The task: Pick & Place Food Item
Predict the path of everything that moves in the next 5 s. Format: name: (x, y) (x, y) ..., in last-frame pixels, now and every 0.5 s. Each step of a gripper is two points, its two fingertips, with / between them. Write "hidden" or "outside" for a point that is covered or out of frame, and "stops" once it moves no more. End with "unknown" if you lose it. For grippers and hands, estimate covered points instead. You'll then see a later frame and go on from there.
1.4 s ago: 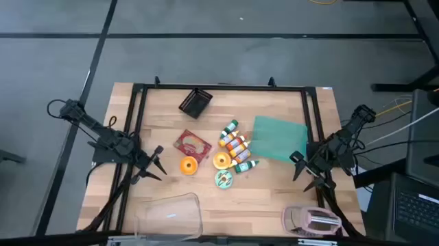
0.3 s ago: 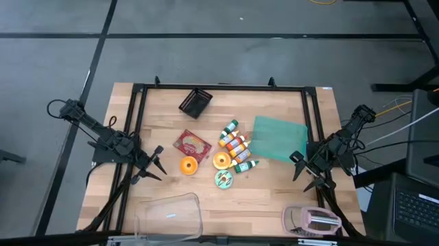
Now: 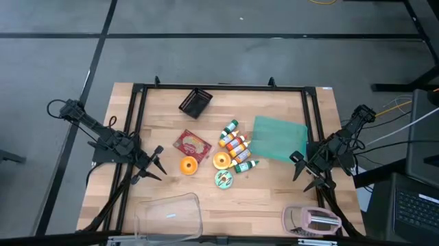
robot's left gripper: (166, 175)/(162, 181) (166, 175)/(162, 181) (166, 175)/(162, 181) (166, 175)/(162, 181) (166, 175)/(162, 181) (166, 175)/(162, 181) (166, 174)/(161, 179) (169, 164)/(166, 171) (166, 171)/(162, 177) (173, 149)/(172, 156) (177, 133)/(179, 140)
robot's right gripper: (303, 191)/(293, 182) (303, 191)/(293, 182) (302, 189)/(293, 180) (296, 178)/(289, 167) (294, 167)/(288, 155) (288, 148)/(286, 137) (289, 149)/(286, 138) (289, 149)/(286, 138) (288, 149)/(286, 138) (287, 140)/(287, 130) (277, 136)/(279, 127)

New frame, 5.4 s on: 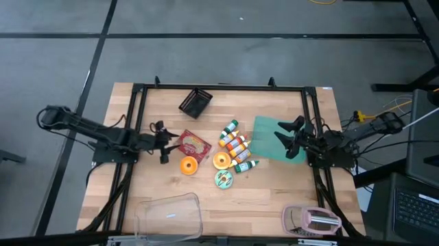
red food packet: (193, 146) (193, 146) (193, 146) (193, 146) (194, 146) (195, 146) (195, 146) (195, 146) (196, 139) (217, 135) (222, 123)
robot's left gripper: (180, 137)/(182, 146) (181, 138)/(180, 147) (179, 143)/(176, 151) (178, 142)/(175, 150) (178, 141)/(175, 148) (180, 137)/(178, 144) (181, 138)/(180, 144) (181, 142)/(180, 145) (182, 137)/(182, 137) (201, 132)/(201, 132) (205, 118)/(205, 118)
robot's right gripper: (275, 131)/(277, 123) (277, 128)/(279, 119) (277, 130)/(279, 120) (277, 130)/(279, 120) (277, 129)/(279, 120) (277, 129)/(279, 120) (277, 129)/(279, 120) (277, 129)/(279, 120) (278, 129)/(279, 120) (275, 129)/(278, 119) (257, 123)/(262, 112)

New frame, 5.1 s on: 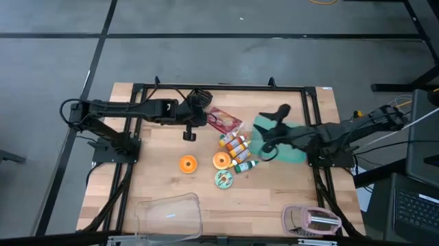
red food packet: (224, 121) (224, 120) (229, 125) (232, 130) (232, 129) (233, 128) (272, 115) (273, 137) (280, 137) stops
robot's left gripper: (204, 118)/(204, 118) (204, 118)/(204, 118) (212, 123)/(212, 123) (215, 126)/(215, 126) (214, 125)/(214, 127) (212, 112)/(210, 125) (210, 116)/(209, 129) (211, 119)/(210, 131) (212, 120)/(211, 132) stops
robot's right gripper: (253, 125)/(257, 114) (240, 136)/(241, 125) (240, 136)/(241, 125) (240, 133)/(240, 128) (240, 130)/(240, 130) (242, 128)/(242, 128) (277, 120)/(277, 120) (280, 140)/(280, 140) (285, 138)/(285, 138) (299, 140)/(299, 140) (292, 143)/(293, 142)

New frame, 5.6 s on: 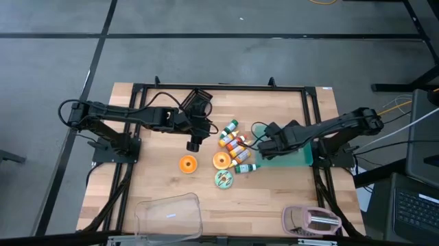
orange toy donut: (188, 164) (188, 164) (188, 164) (188, 164) (188, 164) (188, 164) (188, 164) (188, 164) (187, 163) (194, 152) (192, 112)
robot's left gripper: (212, 123)/(210, 135) (213, 119)/(212, 132) (227, 117)/(225, 131) (194, 112)/(195, 126) (182, 129)/(185, 139) (184, 141)/(188, 151) (186, 151)/(189, 162) (186, 152)/(189, 162) (187, 156)/(188, 160) (195, 145)/(195, 146) (190, 107)/(191, 108)
robot's right gripper: (272, 141)/(281, 133) (249, 124)/(259, 114) (225, 143)/(231, 128) (261, 150)/(264, 133) (263, 148)/(267, 133) (261, 148)/(265, 132) (261, 150)/(264, 134) stops

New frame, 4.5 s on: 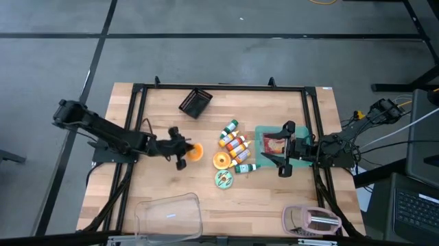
orange toy donut: (194, 152) (192, 112) (194, 97) (196, 99) (194, 97) (192, 95) (194, 98) (196, 101) stops
robot's left gripper: (195, 145)/(195, 146) (190, 107)/(191, 108) (193, 94)/(193, 94) (195, 95)/(195, 96) (190, 86)/(191, 87) (190, 92)/(191, 92) (193, 96)/(193, 96) (192, 93)/(195, 96) (205, 89)/(207, 95) (221, 129)/(220, 137) (221, 163)/(218, 171)

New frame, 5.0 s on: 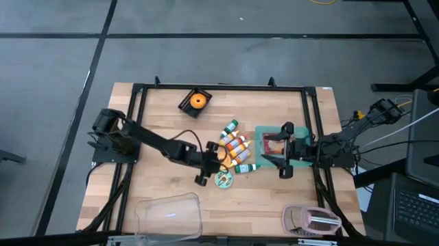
yellow-orange toy donut: (222, 161) (222, 161) (222, 161) (222, 162) (223, 163) (221, 155) (209, 117) (201, 94) (199, 98) stops
robot's left gripper: (221, 163)/(218, 171) (220, 160)/(217, 167) (220, 162)/(217, 169) (221, 160)/(218, 166) (219, 164)/(219, 164) (222, 161)/(222, 161) (208, 118)/(208, 119) (198, 94)/(198, 94) (197, 99)/(197, 100) (199, 100)/(199, 100) (200, 99)/(201, 103)

